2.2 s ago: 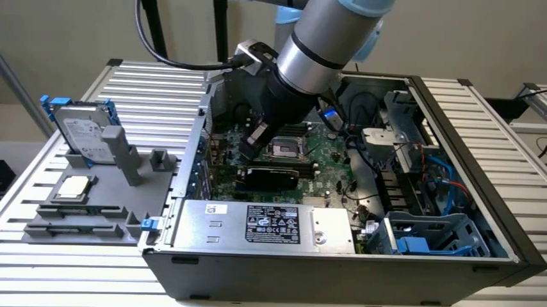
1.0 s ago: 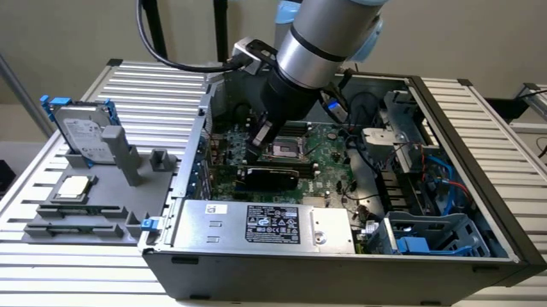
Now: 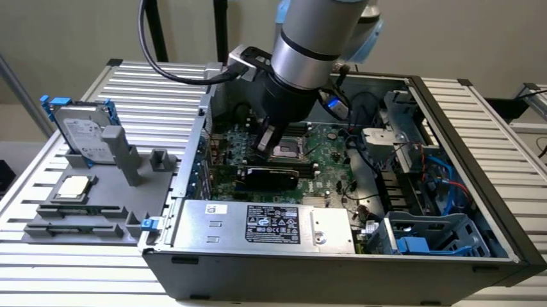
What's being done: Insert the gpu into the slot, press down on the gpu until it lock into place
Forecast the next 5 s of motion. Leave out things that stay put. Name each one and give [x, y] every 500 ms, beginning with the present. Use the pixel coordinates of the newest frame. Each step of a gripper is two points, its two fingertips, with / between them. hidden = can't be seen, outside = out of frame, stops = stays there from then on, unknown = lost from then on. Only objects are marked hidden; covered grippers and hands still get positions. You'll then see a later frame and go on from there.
gripper: [261, 159]/[260, 160] [260, 161]/[260, 161] [258, 162]/[258, 162] [257, 163]/[257, 163] [258, 164]/[258, 164] [256, 165]/[256, 165] [256, 162]/[256, 162] [255, 156]/[255, 156] [250, 156]/[250, 156] [245, 157]/[244, 157] [239, 158]/[239, 158]

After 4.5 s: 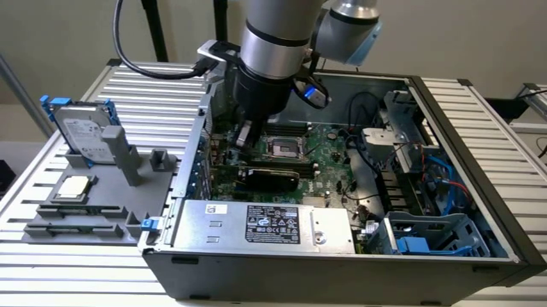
gripper: [245, 157]/[244, 157] [239, 158]/[239, 158] [233, 159]/[233, 160] [226, 160]/[226, 160] [219, 157]/[219, 157] stops

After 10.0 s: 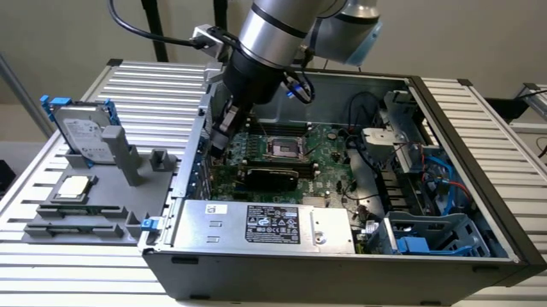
gripper: [217, 154]/[217, 154] [224, 157]/[224, 157] [233, 159]/[233, 159] [239, 159]/[239, 159] [245, 157]/[245, 157] [250, 155]/[250, 155] [254, 153]/[254, 153] stops

